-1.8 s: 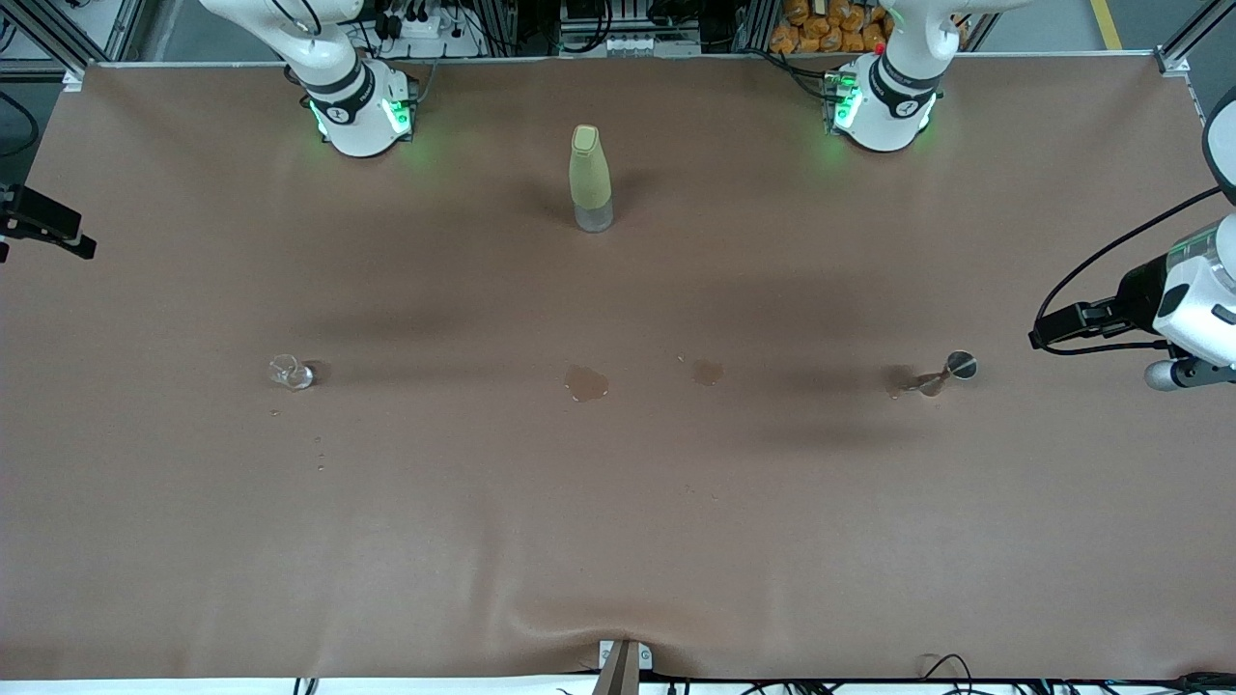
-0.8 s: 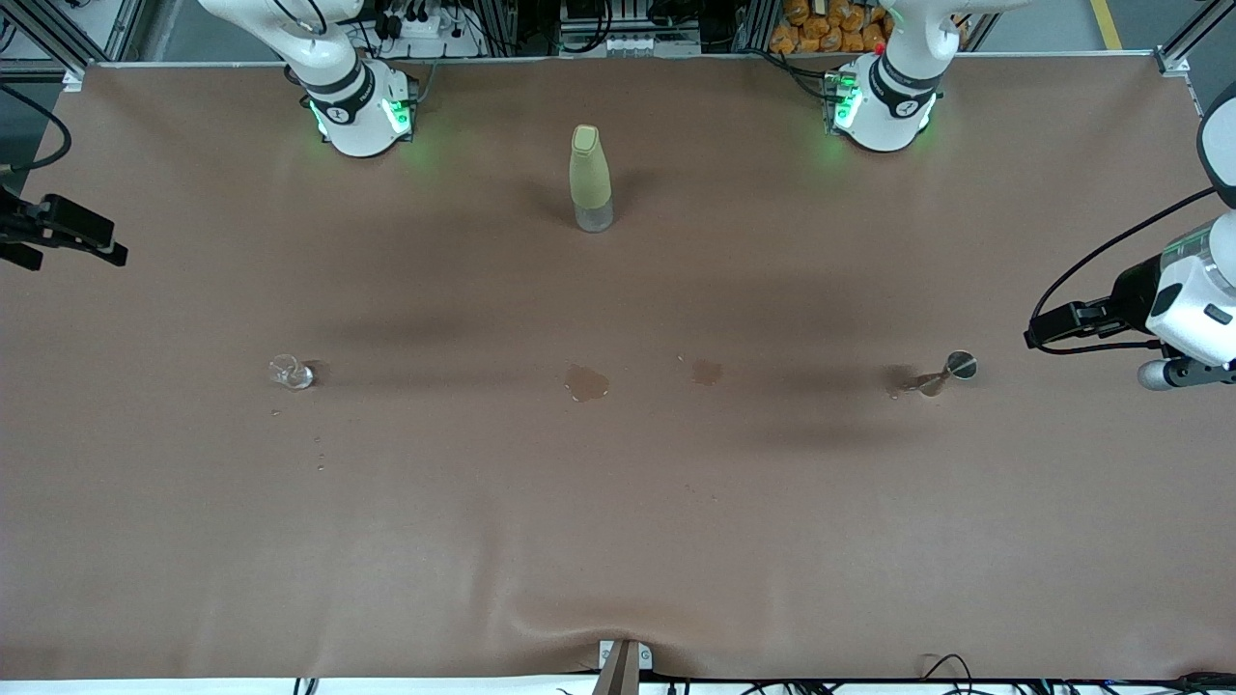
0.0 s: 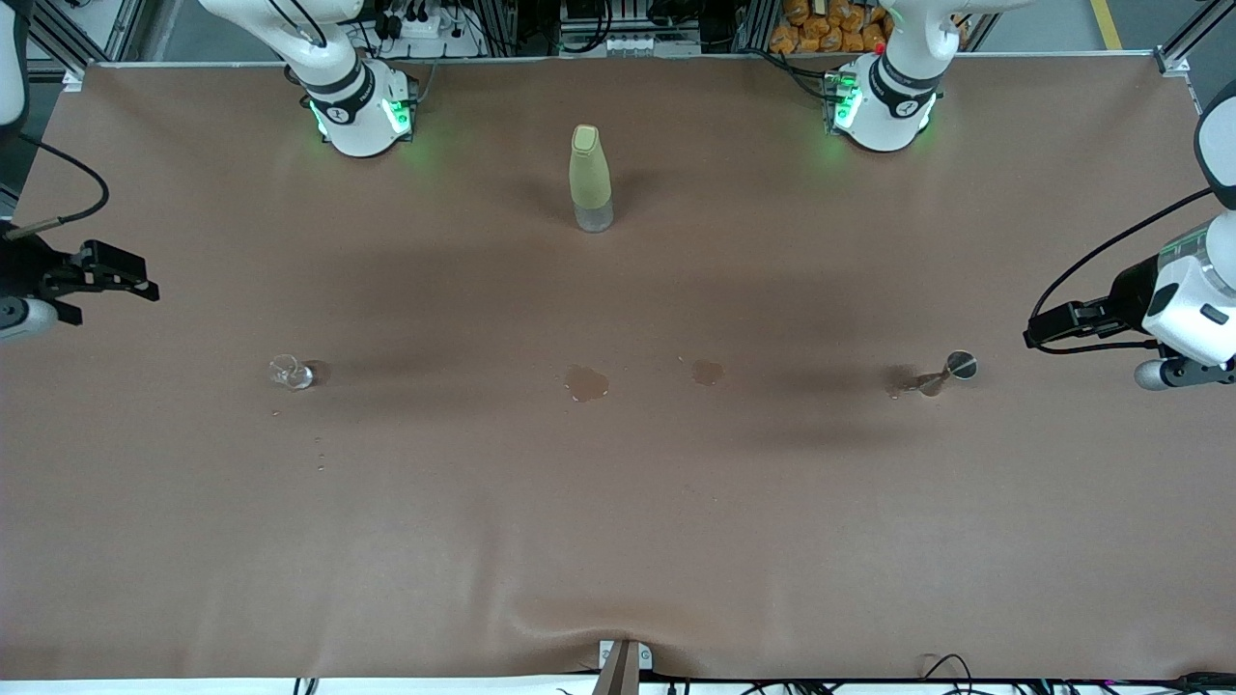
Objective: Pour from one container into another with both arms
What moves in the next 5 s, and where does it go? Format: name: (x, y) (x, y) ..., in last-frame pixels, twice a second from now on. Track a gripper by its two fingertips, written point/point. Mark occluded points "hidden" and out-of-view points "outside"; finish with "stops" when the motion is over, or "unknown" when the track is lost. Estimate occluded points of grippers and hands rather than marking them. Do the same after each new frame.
robot's left gripper: (1030, 341)/(1095, 332) (1025, 341)/(1090, 332) (1026, 342)/(1091, 333) (1025, 342)/(1091, 334) (1027, 334)/(1092, 348) (1020, 339)/(1067, 373) (1013, 342)/(1041, 397) (1018, 348)/(1026, 408) (1005, 339)/(1005, 395) (991, 340)/(992, 394) (975, 338)/(973, 390)
robot's right gripper: (83, 317)/(154, 294) (97, 344)/(157, 308) (103, 351)/(144, 300) (161, 373)/(178, 316) (224, 405)/(237, 351) (246, 400)/(252, 349) (265, 392)/(269, 343) (287, 392)/(289, 343) (294, 392)/(295, 344) (298, 386)/(299, 353) (301, 381)/(301, 355)

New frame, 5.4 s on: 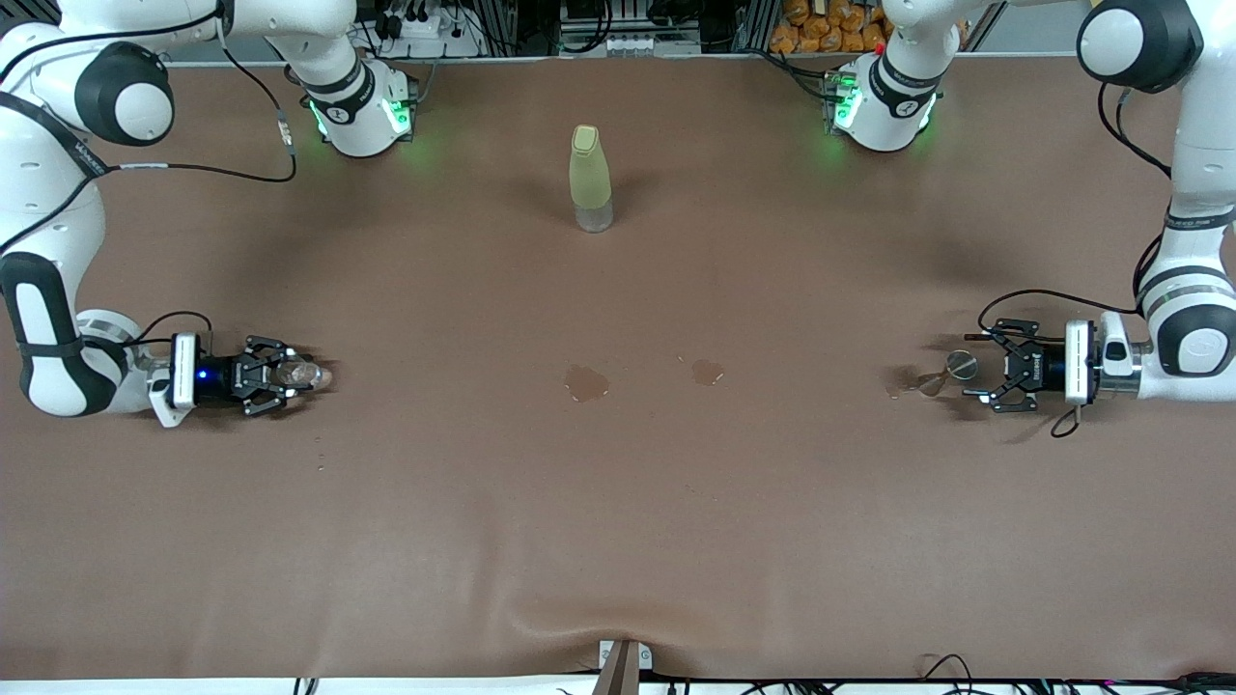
small clear glass: (309, 376) (315, 390) (338, 403) (371, 415) (379, 418) (400, 390) (421, 361) (471, 346) (524, 339) (557, 335) (612, 323)
metal jigger: (946, 373) (946, 373) (946, 373) (946, 373) (946, 373) (930, 378) (915, 384) (876, 390) (814, 393) (749, 392) (700, 389)
robot's left gripper: (964, 340)/(962, 391) (952, 346)/(951, 390) (947, 350)/(946, 385) (940, 353)/(939, 385) (939, 357)/(938, 382) (939, 365)/(939, 377) (922, 374)/(921, 386) (877, 384)/(875, 396) (807, 391)/(806, 403) (739, 389)/(739, 400) (693, 388)/(693, 400)
robot's right gripper: (309, 384)/(309, 358) (325, 398)/(322, 371) (359, 418)/(356, 388) (387, 430)/(385, 398) (395, 434)/(393, 401) (425, 405)/(426, 371) (436, 374)/(437, 341) (490, 361)/(492, 327) (539, 356)/(543, 323) (570, 353)/(577, 320) (632, 339)/(640, 305)

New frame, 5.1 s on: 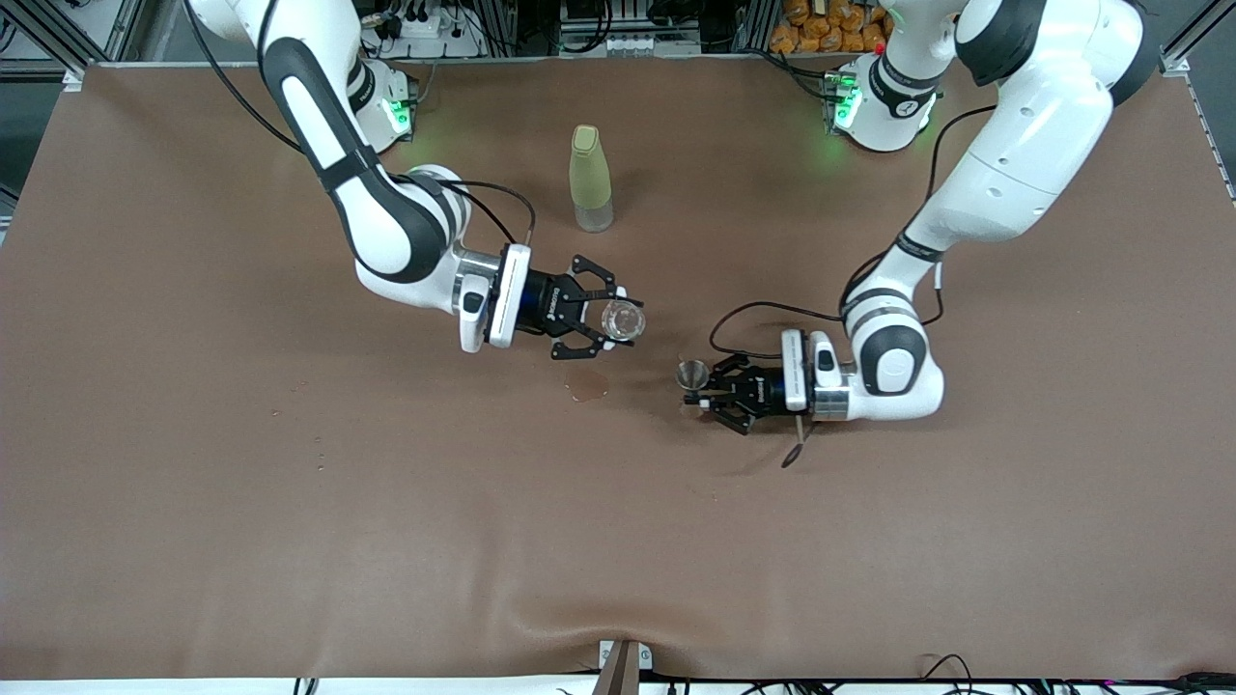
small clear glass: (622, 320) (653, 337) (673, 347) (674, 348) (672, 345) (669, 344) (665, 346) (662, 346) stops
metal jigger: (691, 388) (668, 385) (659, 382) (657, 382) (655, 382) (652, 382) (651, 382) (650, 382) (646, 381) stops
robot's left gripper: (684, 387)/(684, 399) (662, 386)/(662, 397) (649, 382)/(650, 393) (651, 383)/(651, 395) (651, 384)/(652, 395) (643, 380)/(643, 391) (643, 380)/(643, 391) (643, 381)/(644, 392) (638, 379)/(639, 390) stops
robot's right gripper: (637, 342)/(645, 308) (662, 359)/(673, 327) (681, 370)/(694, 341) (693, 355)/(707, 330) (680, 354)/(697, 334) (679, 354)/(695, 335) (672, 357)/(689, 340) (665, 358)/(682, 343) stops

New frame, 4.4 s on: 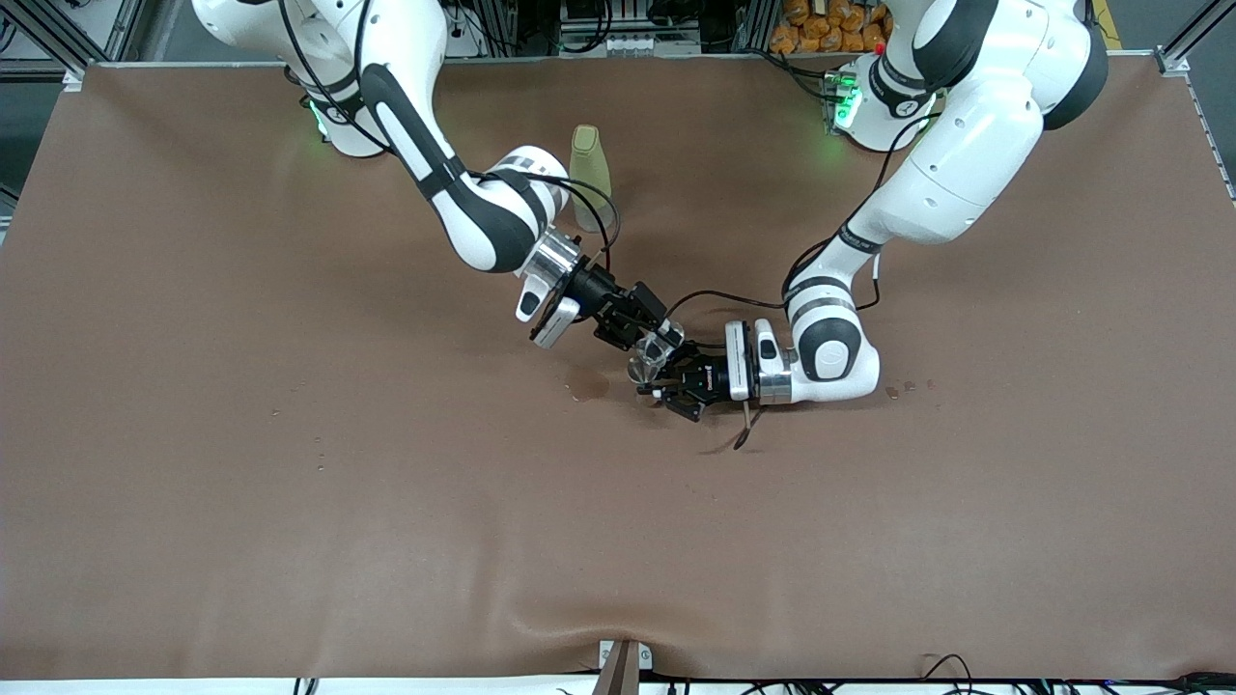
small clear glass: (659, 344) (656, 343) (654, 342) (651, 343) (649, 345) (648, 345) (646, 344) (645, 346) (643, 347) (640, 347) (594, 369)
metal jigger: (643, 380) (641, 380) (638, 380) (637, 380) (637, 380) (637, 380) (637, 380) (638, 382) (641, 389) (662, 403) (706, 402)
robot's left gripper: (636, 378)/(636, 389) (633, 377)/(634, 389) (632, 376)/(632, 388) (629, 377)/(629, 388) (629, 377)/(629, 388) (629, 377)/(629, 389) (629, 378)/(629, 389) (629, 378)/(629, 389) (633, 387)/(634, 398) (651, 400)/(652, 412) (696, 407)/(697, 419)
robot's right gripper: (665, 355)/(681, 343) (661, 355)/(676, 345) (660, 353)/(674, 346) (662, 351)/(674, 347) (659, 353)/(670, 351) (657, 352)/(665, 354) (654, 351)/(662, 354) (652, 350)/(659, 355) (651, 352)/(657, 357) (651, 353)/(658, 356) (604, 385)/(619, 377)

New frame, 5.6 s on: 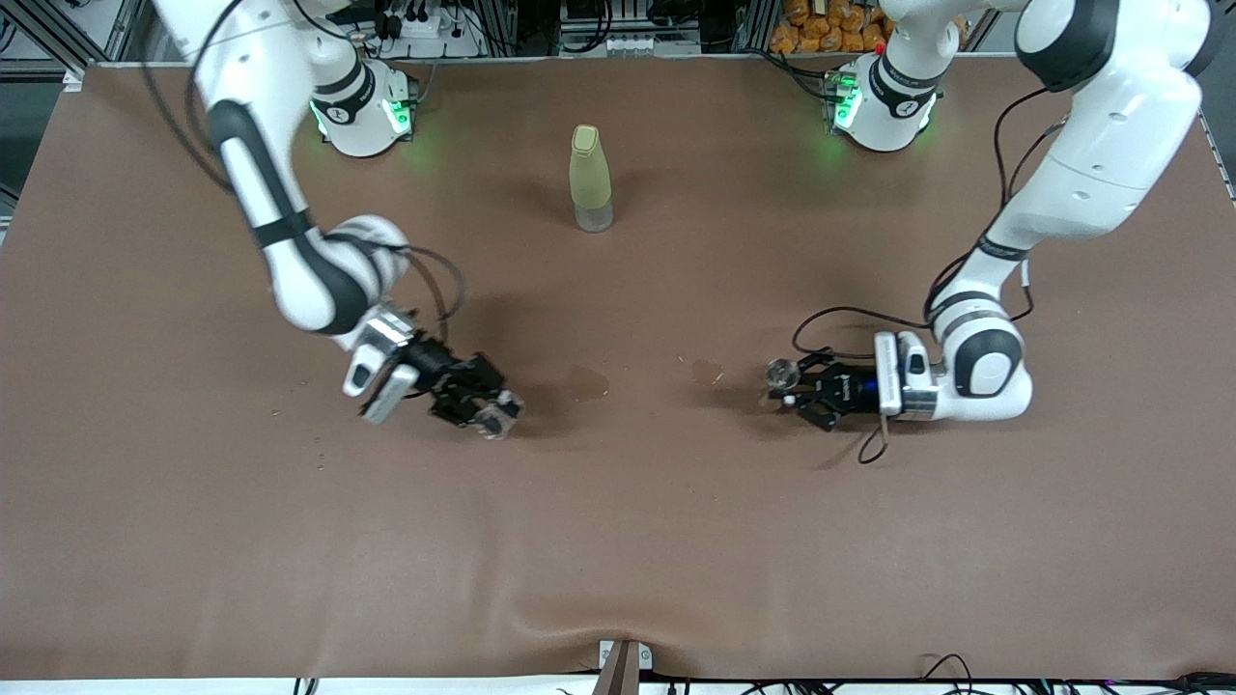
small clear glass: (498, 415) (382, 400) (302, 369) (284, 355) (289, 349) stops
metal jigger: (776, 386) (843, 363) (902, 348) (936, 341) (939, 345) stops
robot's left gripper: (767, 382)/(768, 393) (833, 357)/(834, 369) (899, 343)/(901, 355) (933, 340)/(936, 351) (934, 347)/(937, 358) (934, 348)/(936, 360) (936, 344)/(941, 365) (950, 331)/(956, 365) (993, 319)/(997, 370) (1065, 312)/(1068, 369) (1104, 305)/(1113, 365)
robot's right gripper: (503, 430)/(519, 415) (390, 414)/(397, 390) (302, 379)/(307, 351) (288, 368)/(294, 341) (293, 357)/(297, 330) (300, 356)/(304, 329) (279, 359)/(286, 312) (234, 351)/(225, 298) (150, 354)/(148, 294) (154, 332)/(185, 283) (123, 281)/(185, 248)

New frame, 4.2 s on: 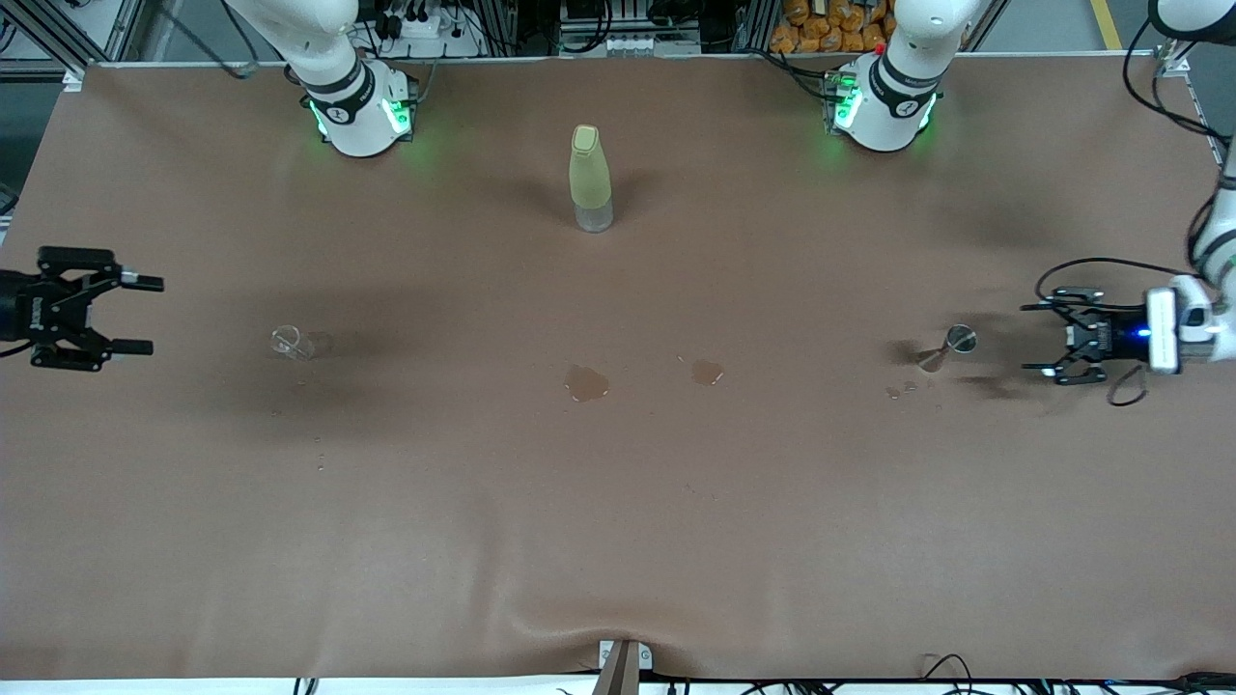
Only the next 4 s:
robot's left gripper: (1024, 311)/(1026, 365) (1087, 311)/(1092, 371) (1108, 299)/(1122, 356) (1082, 317)/(1121, 339) (1031, 334)/(1088, 331) (971, 336)/(1036, 329) (985, 339)/(1051, 331) (988, 359)/(1054, 349) (987, 362)/(1053, 350)
robot's right gripper: (156, 345)/(167, 287) (156, 311)/(203, 269) (56, 251)/(136, 234) outside/(55, 222) outside/(68, 213) (1, 224)/(81, 227) (38, 254)/(112, 257) (39, 237)/(112, 242) (29, 236)/(105, 241)

